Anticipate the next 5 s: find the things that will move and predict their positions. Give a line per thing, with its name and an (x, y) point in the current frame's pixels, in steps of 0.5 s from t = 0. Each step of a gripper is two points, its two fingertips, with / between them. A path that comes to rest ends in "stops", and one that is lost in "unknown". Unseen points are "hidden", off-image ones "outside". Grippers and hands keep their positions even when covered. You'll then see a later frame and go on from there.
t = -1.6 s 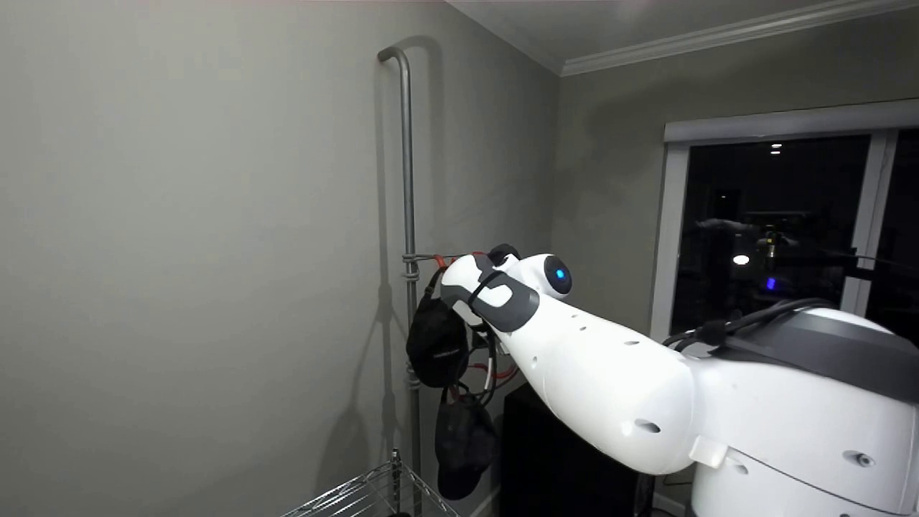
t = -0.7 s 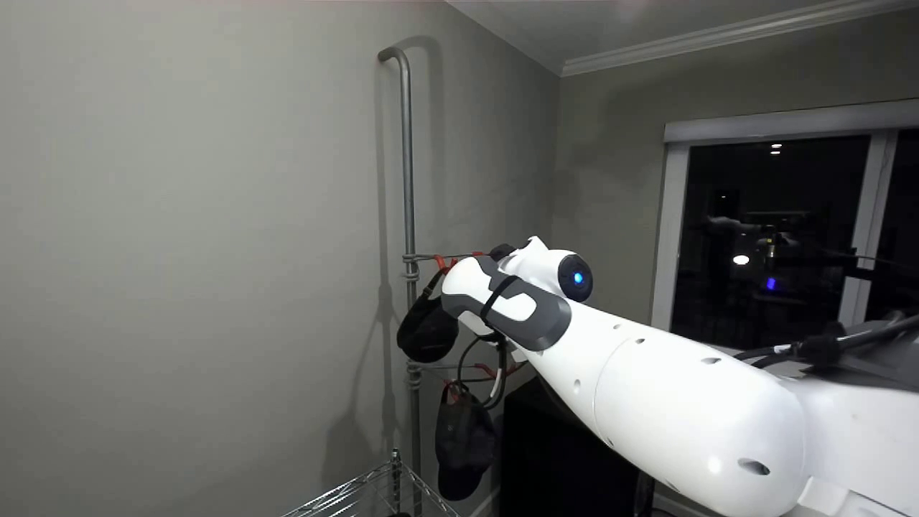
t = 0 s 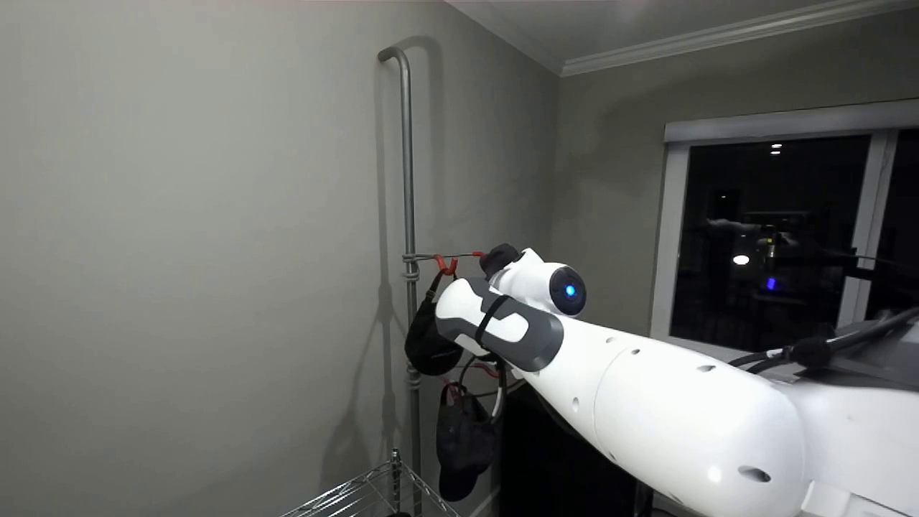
black cap with lettering: (434, 333) (435, 333) (437, 332) (438, 331) (437, 331) (443, 329) (450, 324) (440, 314) (430, 318) (423, 348) (414, 392)
gripper: (478, 294)/(460, 295) (485, 310)/(452, 314) (473, 319)/(440, 326) (460, 326)/(435, 331) (453, 330)/(444, 332) (453, 321)/(448, 322) (459, 296)/(454, 297) (449, 282)/(444, 282) (440, 275)/(434, 275) (431, 308)/(425, 309) (421, 362)/(416, 365)

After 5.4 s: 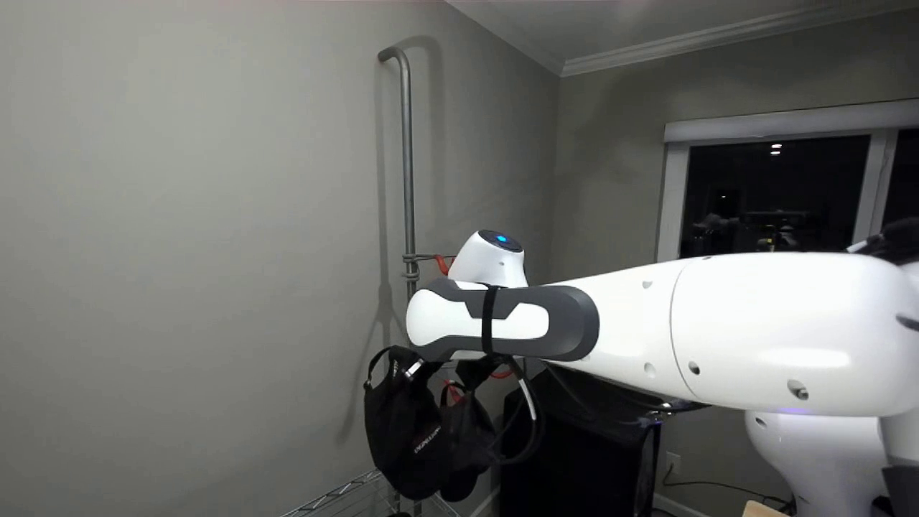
black cap with lettering: (408, 429) (400, 456) (401, 473) (398, 489) (383, 498) (370, 502) (366, 507) stops
gripper: (415, 388)/(411, 391) (406, 414)/(402, 418) (411, 432)/(406, 436) (409, 456)/(405, 460) (399, 477)/(394, 481) (377, 476)/(372, 480) (383, 464)/(366, 477) (393, 424)/(362, 445) (446, 384)/(416, 397) (498, 349)/(468, 353) (534, 339)/(504, 336)

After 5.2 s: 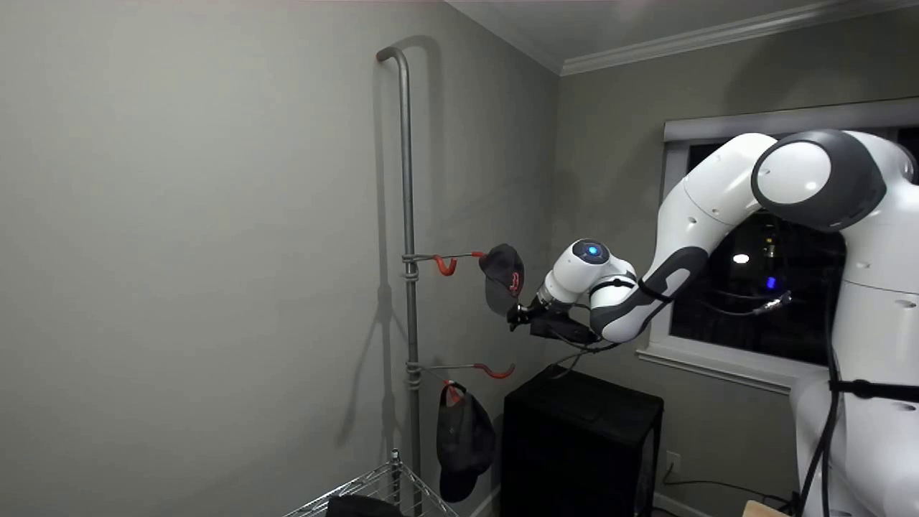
gray cap with red logo: (503, 280) (503, 280) (503, 280) (502, 280) (501, 280) (497, 281) (495, 281) (497, 276) (506, 268) (526, 258) (539, 254)
plain dark cap: (465, 441) (465, 441) (465, 441) (465, 441) (465, 441) (465, 441) (465, 441) (465, 441) (472, 445) (491, 455) (503, 462)
metal pole rack with red hooks: (422, 287) (422, 287) (422, 287) (422, 287) (422, 287) (422, 287) (422, 287) (423, 287) (429, 284) (444, 280) (455, 277)
gripper: (543, 334)/(513, 328) (553, 312)/(524, 303) (555, 285)/(527, 273) (546, 265)/(520, 253) (532, 276)/(507, 262) (525, 267)/(501, 253) (513, 265)/(501, 258) (510, 258)/(505, 254) (513, 249)/(508, 246) (536, 230)/(531, 229) (549, 227)/(543, 226)

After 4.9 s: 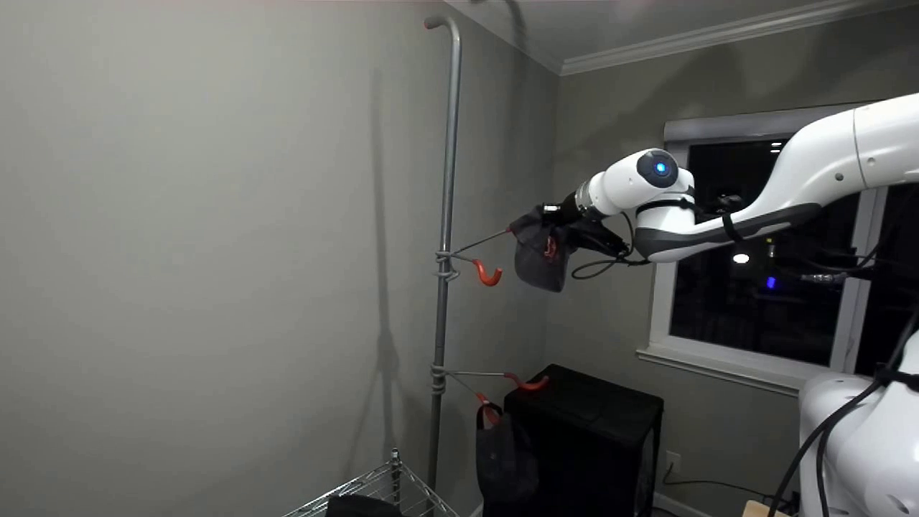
gray cap with red logo: (540, 251) (536, 258) (527, 264) (518, 272) (510, 281) (503, 289) stops
plain dark cap: (504, 462) (496, 458) (490, 454) (483, 451) (476, 448) (469, 445) stops
metal pole rack with red hooks: (455, 277) (451, 277) (443, 280) (437, 282) (430, 285) (423, 287) stops
gripper: (550, 225)/(544, 223) (545, 231)/(539, 230) (538, 239)/(532, 237) (525, 258)/(520, 255) (521, 265)/(515, 263) (531, 280)/(519, 276) (549, 295)/(524, 290) (548, 291)/(520, 287) (527, 289)/(501, 286) (515, 281)/(489, 276) (508, 258)/(487, 249)

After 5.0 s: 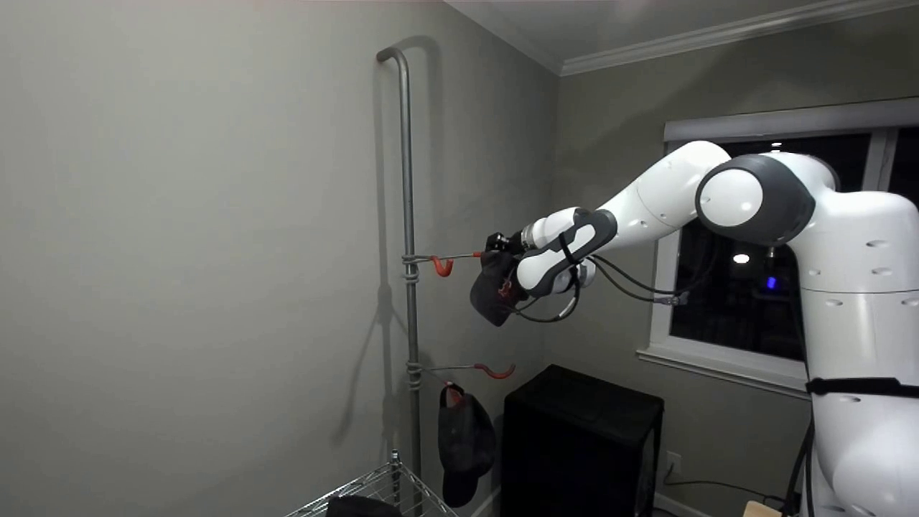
gray cap with red logo: (498, 287) (491, 284) (485, 274) (498, 260) (513, 243) (523, 252) (514, 286) (499, 321) (474, 371) (456, 401) (427, 457)
gripper: (508, 258)/(487, 249) (497, 263)/(488, 259) (496, 252)/(495, 251) (504, 229)/(503, 229) (520, 213)/(519, 212) (527, 217)/(526, 217) (519, 251)/(518, 251) (503, 287)/(502, 287) (479, 330)/(478, 331) (458, 360)/(457, 361) (429, 424)/(429, 425)

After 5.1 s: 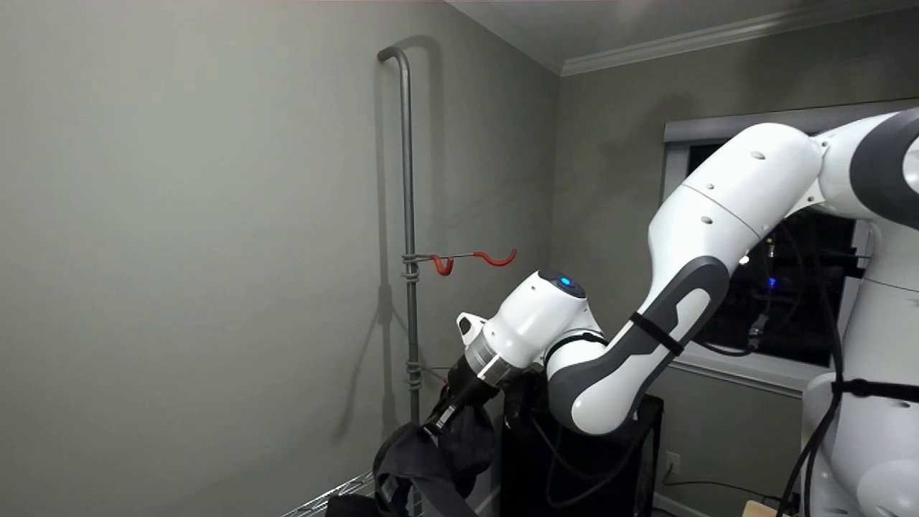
gray cap with red logo: (419, 472) (387, 434) (366, 418) (365, 446) (371, 491) (374, 503) stops
gripper: (422, 434)/(421, 436) (393, 393)/(392, 395) (368, 378)/(367, 379) (369, 417)/(369, 419) (384, 514)/(383, 516) (394, 516)/outside (379, 513)/outside (403, 413)/(370, 444) (475, 356)/(445, 370) (516, 365)/(487, 373) (536, 380)/(510, 387)

